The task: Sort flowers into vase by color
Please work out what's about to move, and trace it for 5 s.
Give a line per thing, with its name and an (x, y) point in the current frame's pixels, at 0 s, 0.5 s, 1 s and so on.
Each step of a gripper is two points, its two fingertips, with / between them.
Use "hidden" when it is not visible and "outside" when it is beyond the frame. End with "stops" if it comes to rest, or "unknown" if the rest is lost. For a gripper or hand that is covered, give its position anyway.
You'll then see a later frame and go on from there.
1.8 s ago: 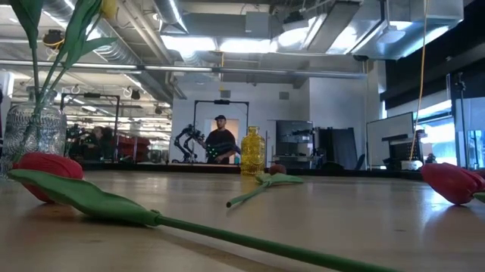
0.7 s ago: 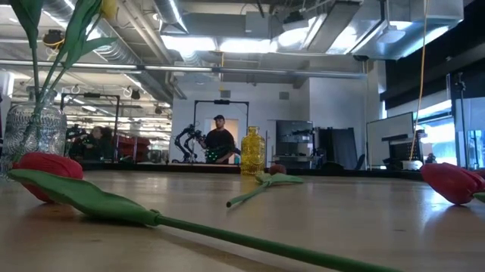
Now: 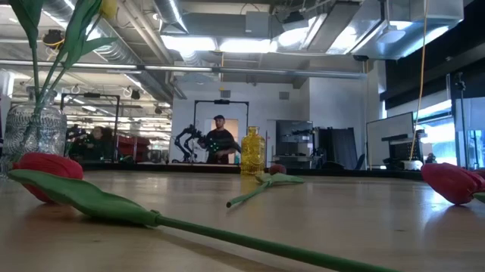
dusky pink tulip: (269, 181) (269, 181) (269, 181) (269, 181) (269, 181) (269, 181) (269, 181) (267, 180) (263, 179) (260, 178) (227, 86)
tulip with green leafy stem: hidden hidden (49, 34) (51, 45) (50, 50) (47, 57) (40, 64) stops
robot's left gripper: outside outside outside outside (80, 1)/outside (65, 4)/outside (44, 21)/(28, 0) (39, 29)/(18, 6) (11, 37)/outside (34, 12)/outside outside
robot's right gripper: outside outside outside outside outside/(255, 7) (237, 65)/(261, 85) (252, 144)/(278, 154) (257, 172)/(279, 178) (262, 177)/(281, 182) (257, 176)/(258, 176) (220, 77)/(220, 77)

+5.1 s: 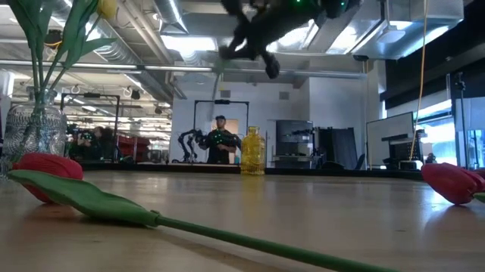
dusky pink tulip: (220, 65) (248, 47) (249, 60) (251, 74) (252, 86) (248, 94) stops
red tulip: (457, 184) (457, 184) (457, 184) (457, 184) (457, 184) (457, 184) (457, 184) (457, 184) (444, 174) (378, 124) (312, 74)
robot's left gripper: outside (74, 2)/outside (78, 10)/outside (79, 13)/(79, 1) (79, 13)/(79, 0) (79, 13)/(80, 0) (78, 14)/(79, 0) stops
robot's right gripper: (222, 59)/(222, 59) (246, 27)/(246, 27) (254, 28)/(254, 28) (250, 39)/(250, 39) (246, 72)/(246, 73) (237, 74)/(248, 81) (258, 73)/(270, 83) (303, 78)/(313, 89) outside outside (319, 137)/(321, 138)

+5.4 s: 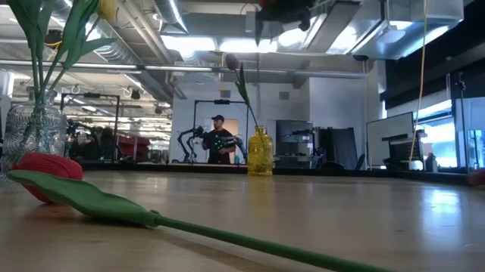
red tulip: (259, 34) (259, 43) (258, 53) (259, 63) (260, 80) (254, 90) (246, 92) stops
dusky pink tulip: (478, 179) (478, 179) (478, 179) (478, 179) (478, 179) (478, 179) (478, 179) (478, 179) (466, 180) (448, 181) (424, 182)
robot's right gripper: (256, 19)/(257, 19) (258, 32)/(259, 32) (261, 35)/(261, 35) (258, 53)/(258, 53) (261, 72)/(265, 73) (296, 77)/(312, 83) (424, 140)/(441, 133) outside outside (419, 172)/(419, 172) (394, 180)/(411, 177)

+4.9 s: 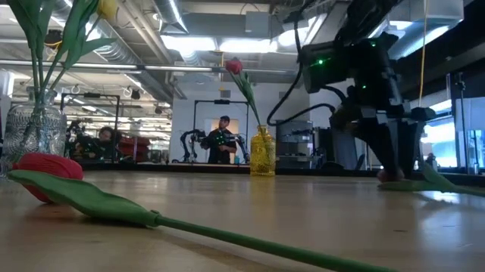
dusky pink tulip: (426, 182) (417, 181) (363, 133) (306, 83) (266, 55) (258, 72) (251, 88) (251, 88) (251, 88) hidden hidden
red tulip: (125, 207) (125, 207) (125, 207) (125, 207) (125, 207) (125, 207) (125, 207) (125, 207) (143, 207) (189, 202) (212, 190)
robot's right gripper: (391, 175)/(407, 172) (398, 191)/(400, 191) (263, 51)/(264, 51) (264, 26)/(265, 26) (263, 34)/(263, 34) (252, 60)/(259, 64) (235, 38)/(241, 51) (127, 114)/(150, 130) (65, 209)/(106, 205) (163, 233)/(165, 232) (215, 213)/(217, 211)

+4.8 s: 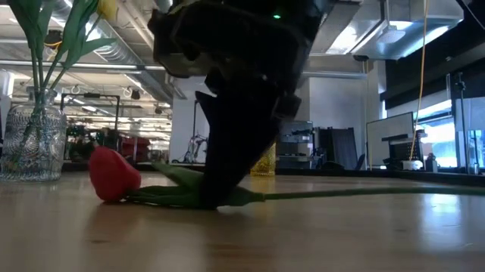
dusky pink tulip: hidden hidden (246, 94) (246, 94) (246, 94) (246, 94) (246, 94) (247, 94) (250, 94) (255, 93) (257, 93)
red tulip: (212, 190) (212, 191) (209, 72) (224, 25) (240, 27) (263, 41) (270, 50) (267, 53) (264, 76) (267, 87) (268, 91)
robot's left gripper: (83, 7)/outside (83, 7)/outside (88, 2)/outside outside outside outside outside outside outside outside outside
robot's right gripper: (208, 207)/(209, 206) (212, 210)/(214, 206) (183, 76)/(184, 76) (214, 16)/(214, 16) outside (264, 29)/(264, 29) (265, 45)/(265, 45) (265, 43)/(265, 43) (261, 76)/(262, 77) (264, 80)/(268, 84) (286, 31)/(290, 41)

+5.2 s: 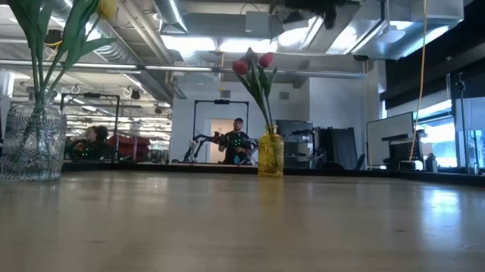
robot's left gripper: outside outside outside (97, 52)/(107, 46) (99, 76)/(111, 72) (116, 104)/(126, 101) stops
robot's right gripper: outside/(285, 5) outside outside outside outside outside outside (316, 27)/(316, 28) (378, 99)/(377, 100) (397, 114)/(396, 114) (397, 114)/(396, 114)

